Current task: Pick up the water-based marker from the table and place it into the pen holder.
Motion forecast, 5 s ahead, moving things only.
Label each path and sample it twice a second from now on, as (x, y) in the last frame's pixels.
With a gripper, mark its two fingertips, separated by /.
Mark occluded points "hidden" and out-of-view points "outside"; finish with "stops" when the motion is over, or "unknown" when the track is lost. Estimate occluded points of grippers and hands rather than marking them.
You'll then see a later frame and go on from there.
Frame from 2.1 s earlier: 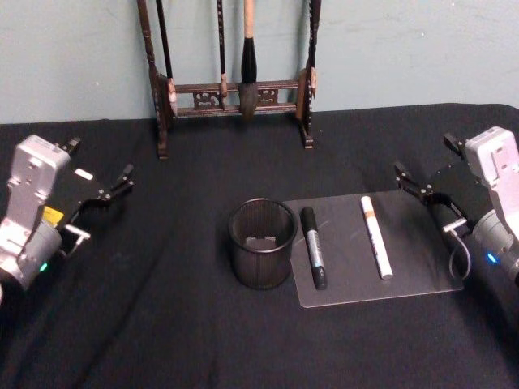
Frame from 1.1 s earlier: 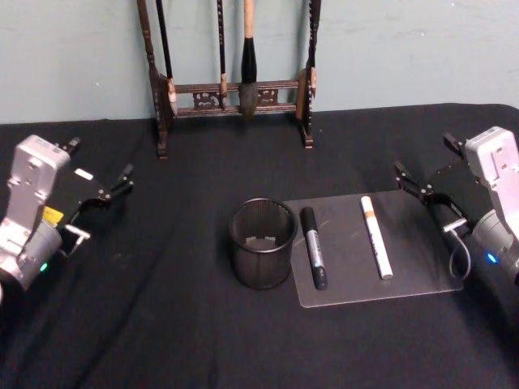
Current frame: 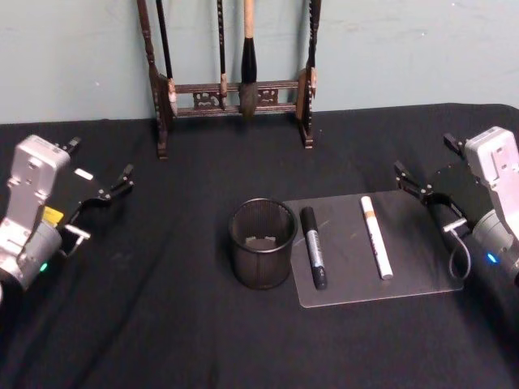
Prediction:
robot's right gripper: (401, 169)/(448, 143) (401, 169)/(448, 143) (401, 167)/(449, 142) (376, 181)/(420, 158) (351, 203)/(394, 185) (350, 222)/(392, 205) (353, 229)/(395, 214) (353, 234)/(395, 218) (352, 234)/(394, 218) (352, 236)/(393, 219) (351, 239)/(392, 221)

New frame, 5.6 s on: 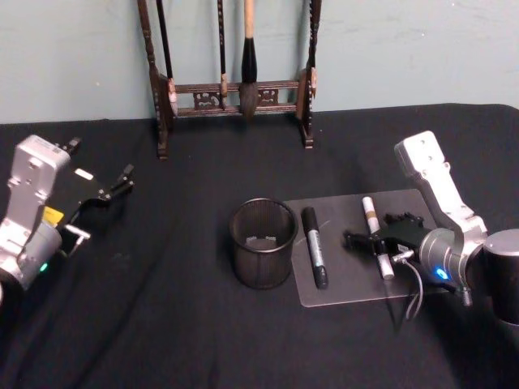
white marker with orange band: (378, 238) (378, 237) (378, 234) (377, 231) (375, 228) (362, 182) (329, 154) (286, 161) (259, 177) (249, 187) (247, 202)
black marker with grey label: (315, 247) (318, 245) (320, 244) (323, 243) stops
robot's right gripper: (352, 239)/(390, 222) (357, 236)/(384, 224) (360, 235)/(382, 225) (368, 232)/(376, 229) (368, 227)/(376, 223) (362, 173)/(371, 169) (320, 151)/(328, 146) (277, 158)/(284, 153) (252, 177)/(259, 171) (241, 187)/(248, 181) (240, 190)/(247, 184)

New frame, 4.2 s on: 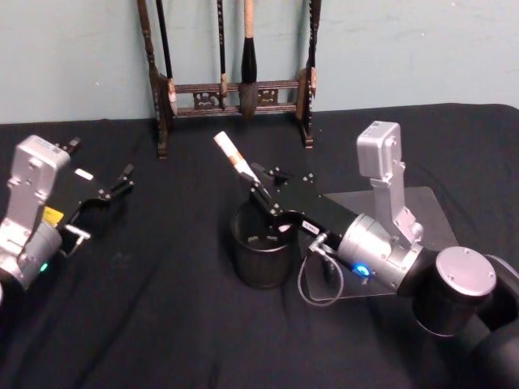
white marker with orange band: (252, 182) (247, 190) (247, 210) (257, 220) (261, 224) stops
robot's right gripper: (246, 181)/(253, 175) (240, 190)/(247, 184) (238, 191)/(249, 181) (228, 197)/(256, 174) (227, 194)/(264, 164) (290, 156)/(333, 133) (325, 198)/(367, 178) (314, 222)/(354, 201) (304, 232)/(344, 210) (303, 235)/(342, 214) (303, 237)/(342, 216)

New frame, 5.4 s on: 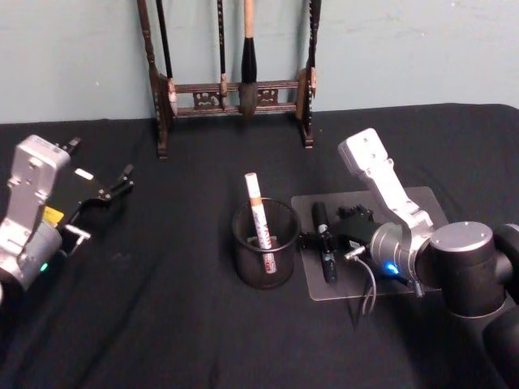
black marker with grey label: (325, 242) (329, 241) (332, 240) (330, 222) (326, 193) (321, 163) (286, 163) (264, 173) (256, 185) (255, 190) (256, 207)
robot's right gripper: (303, 237)/(342, 215) (308, 234)/(337, 218) (318, 229)/(328, 223) (318, 227)/(328, 222) (316, 177)/(327, 171) (307, 147)/(318, 140) (268, 141)/(279, 135) (248, 158)/(258, 151) (243, 170)/(253, 163) (242, 175)/(252, 168) (240, 175)/(253, 167)

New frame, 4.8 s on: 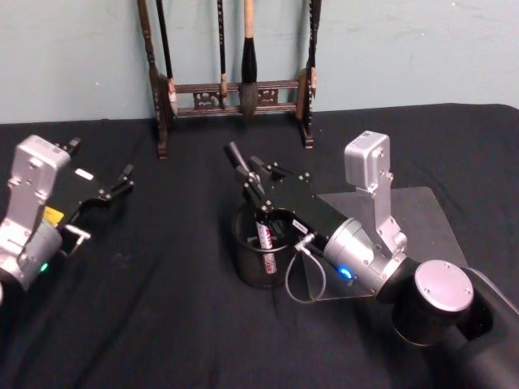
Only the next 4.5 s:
black marker with grey label: (255, 191) (256, 232) stops
robot's right gripper: (242, 175)/(252, 168) (234, 178)/(257, 162) (226, 184)/(266, 156) (274, 134)/(319, 110) (351, 140)/(400, 122) (349, 171)/(396, 152) stops

